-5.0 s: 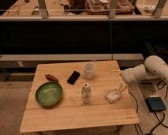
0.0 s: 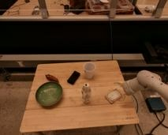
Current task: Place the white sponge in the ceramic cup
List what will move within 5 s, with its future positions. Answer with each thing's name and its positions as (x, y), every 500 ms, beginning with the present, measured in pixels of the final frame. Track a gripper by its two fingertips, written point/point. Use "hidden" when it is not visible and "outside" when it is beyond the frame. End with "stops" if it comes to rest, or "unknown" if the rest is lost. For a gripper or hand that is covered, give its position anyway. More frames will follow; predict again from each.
white sponge: (113, 96) (111, 93) (108, 89) (106, 86) (103, 83) (101, 79) (98, 76) (96, 73) (93, 69) (89, 68) (88, 63)
robot's right gripper: (120, 100)/(113, 84) (119, 102)/(112, 86) (117, 101)/(111, 89) (116, 99)/(112, 90) (115, 91)/(114, 89) (115, 81)/(115, 79) (112, 72)/(111, 70) (104, 69)/(103, 67) (100, 69)/(99, 67) (91, 68)/(90, 67) (91, 66)/(90, 64)

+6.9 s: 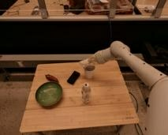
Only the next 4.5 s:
white sponge: (85, 63) (83, 60) (85, 59) (86, 59) (87, 60) (88, 60) (89, 61) (91, 65) stops
robot's right gripper: (88, 63)/(87, 61) (86, 61)/(85, 60) (88, 61)/(87, 59) (91, 60)/(90, 59) (91, 61)/(90, 59) (94, 63)/(91, 58) (96, 67)/(89, 54) stops

